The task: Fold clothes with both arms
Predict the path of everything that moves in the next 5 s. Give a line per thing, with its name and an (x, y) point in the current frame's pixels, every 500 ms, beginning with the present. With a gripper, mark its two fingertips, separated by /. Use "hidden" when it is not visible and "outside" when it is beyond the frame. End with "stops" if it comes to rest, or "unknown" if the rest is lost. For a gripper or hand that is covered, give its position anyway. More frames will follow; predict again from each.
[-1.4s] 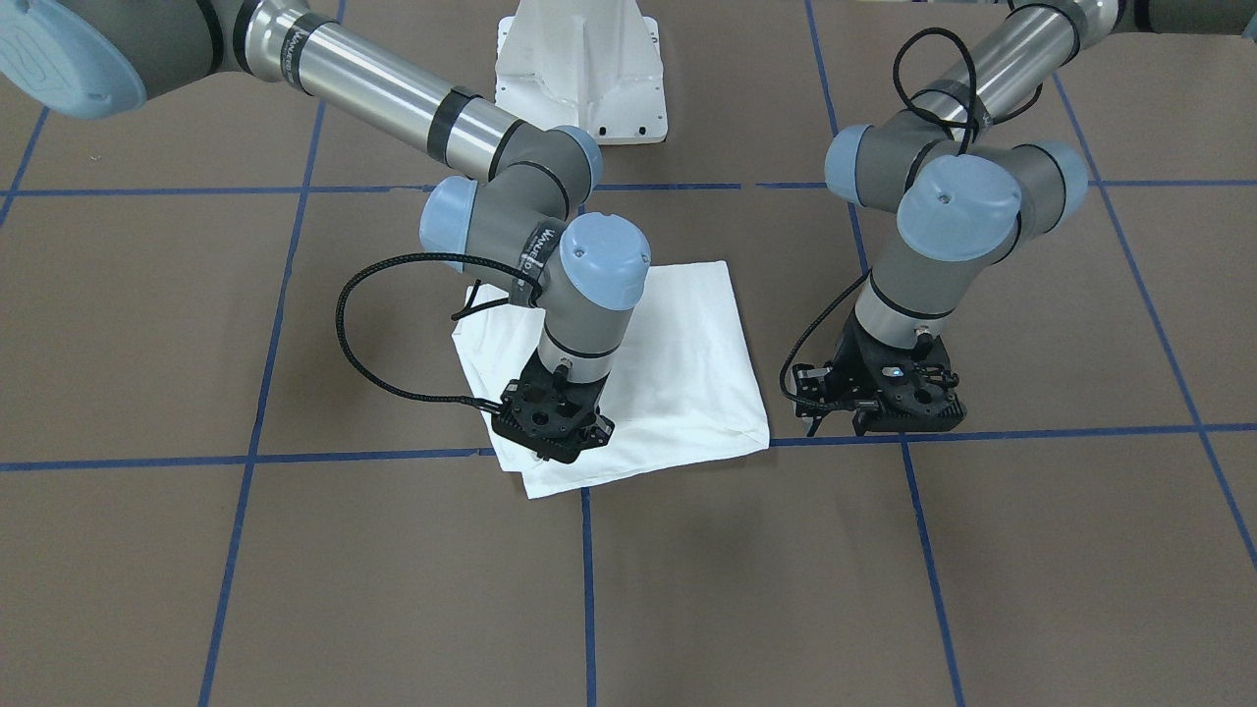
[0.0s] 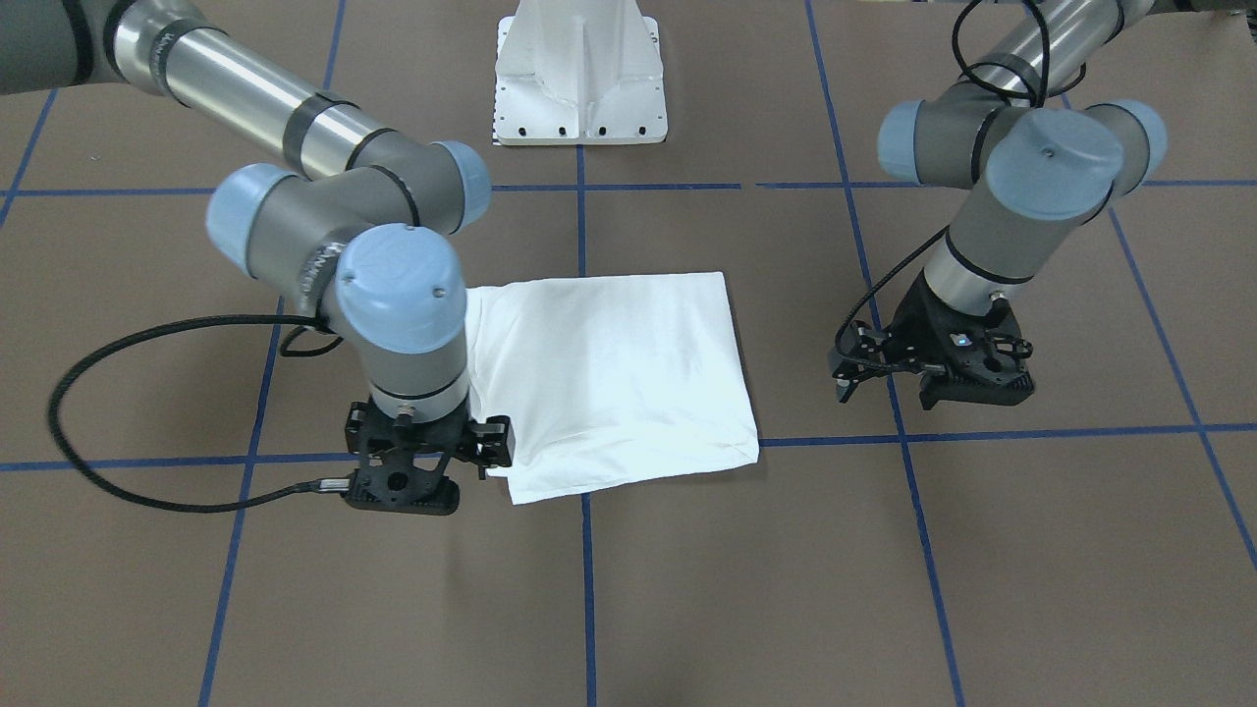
robot's left gripper: (913, 406)/(836, 399) (1089, 384)/(1003, 365) outside/(1185, 314) outside/(1230, 292) outside outside outside outside stops
robot's right gripper: (489, 472)/(405, 464) (232, 433)/(127, 446) outside outside outside outside outside outside outside outside outside

